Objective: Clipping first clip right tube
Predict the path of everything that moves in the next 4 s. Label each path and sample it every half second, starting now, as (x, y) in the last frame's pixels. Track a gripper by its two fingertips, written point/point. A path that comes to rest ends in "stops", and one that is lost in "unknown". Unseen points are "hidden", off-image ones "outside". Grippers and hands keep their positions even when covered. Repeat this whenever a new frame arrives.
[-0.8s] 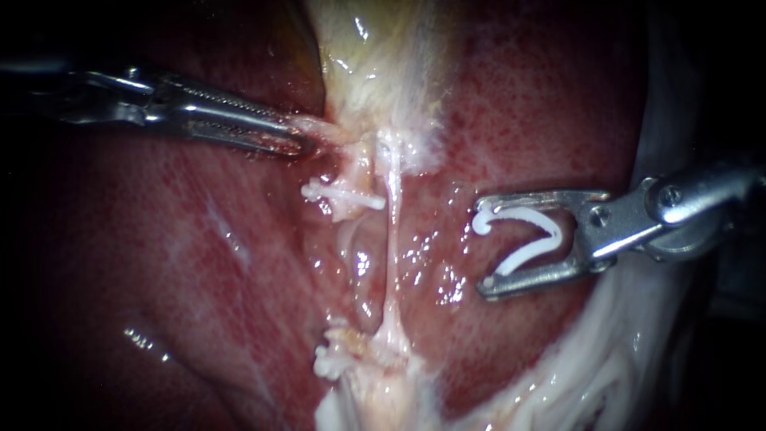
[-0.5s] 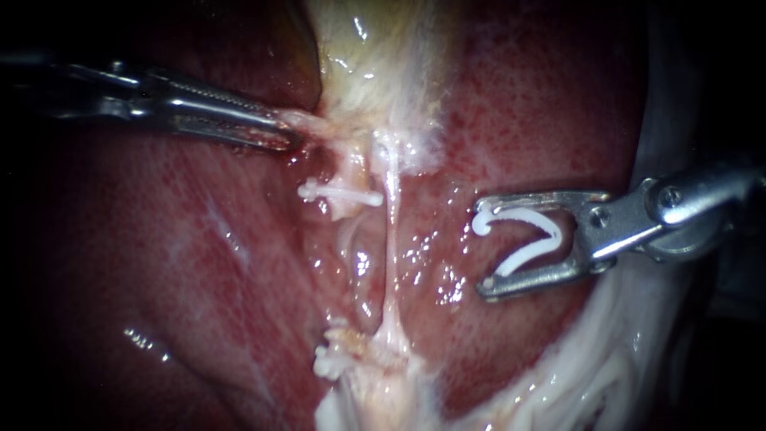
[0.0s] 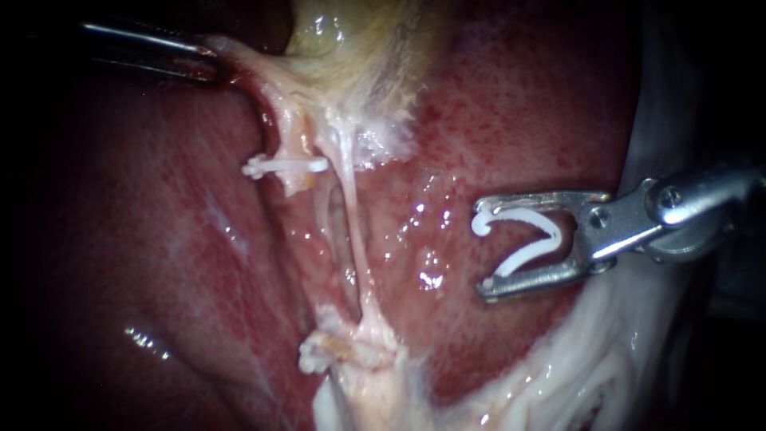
white surgical clip: (521, 238) (484, 250) (448, 262) (423, 276) (404, 288) (377, 292) (366, 309) (357, 322) (355, 322)
right gripper: (478, 205)/(480, 290) (444, 219)/(442, 300) (411, 233)/(403, 311) (388, 249)/(380, 322) (370, 263)/(363, 331) (342, 269)/(335, 334) (327, 288)/(327, 353) (314, 305)/(320, 367) (311, 309)/(315, 360)

